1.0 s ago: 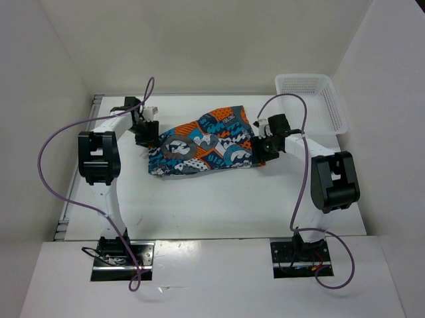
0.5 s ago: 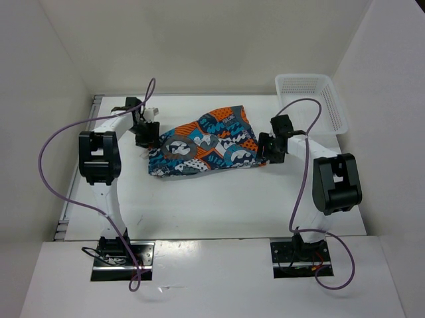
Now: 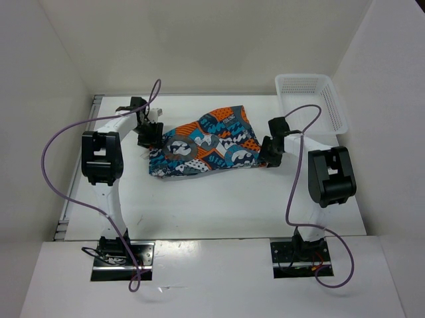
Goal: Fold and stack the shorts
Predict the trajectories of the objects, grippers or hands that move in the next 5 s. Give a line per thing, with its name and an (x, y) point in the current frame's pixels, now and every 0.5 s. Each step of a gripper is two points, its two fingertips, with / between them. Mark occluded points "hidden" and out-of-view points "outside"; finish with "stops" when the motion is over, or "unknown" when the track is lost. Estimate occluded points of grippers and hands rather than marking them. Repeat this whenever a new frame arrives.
patterned blue and orange shorts: (207, 145) (207, 144) (210, 141) (203, 142) (188, 144) (185, 147) (181, 147) stops
robot's left gripper: (153, 149)/(163, 150) (153, 149)/(163, 150) (148, 148)/(162, 149) (158, 152)/(165, 152) (166, 152)/(166, 152) (165, 151)/(165, 151) (136, 133)/(150, 129) (140, 156)/(154, 149) (155, 169)/(163, 164) (161, 169)/(161, 169) (161, 169)/(161, 169)
robot's right gripper: (259, 163)/(267, 166) (265, 162)/(265, 162) (271, 145)/(271, 145) (264, 124)/(264, 124) (174, 142)/(174, 142) (171, 174)/(171, 174) (152, 170)/(156, 151) (194, 171)/(205, 155) (195, 169)/(209, 160) (197, 172)/(210, 163) (202, 173)/(208, 169)

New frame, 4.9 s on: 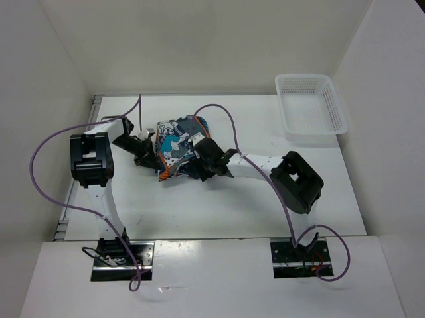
patterned blue and orange shorts: (183, 148) (177, 148) (181, 152) (184, 154) (185, 156) (185, 156) (185, 156) (187, 156) (194, 158) stops
robot's left gripper: (161, 169)/(161, 169) (151, 170)/(151, 170) (152, 176)/(159, 171) (155, 159)/(164, 155) (169, 189)/(178, 187) (170, 190)/(180, 192) (171, 190)/(181, 193) (168, 165)/(179, 164) (158, 161)/(168, 158) (165, 157)/(176, 155) (133, 139)/(148, 135)
robot's right gripper: (200, 175)/(210, 168) (215, 166)/(215, 166) (213, 178)/(223, 166) (204, 159)/(206, 156) (210, 183)/(211, 182) (211, 166)/(213, 164) (210, 175)/(223, 172) (217, 174)/(217, 174) (228, 175)/(228, 175) (221, 187)/(236, 177) (274, 120)/(297, 116)

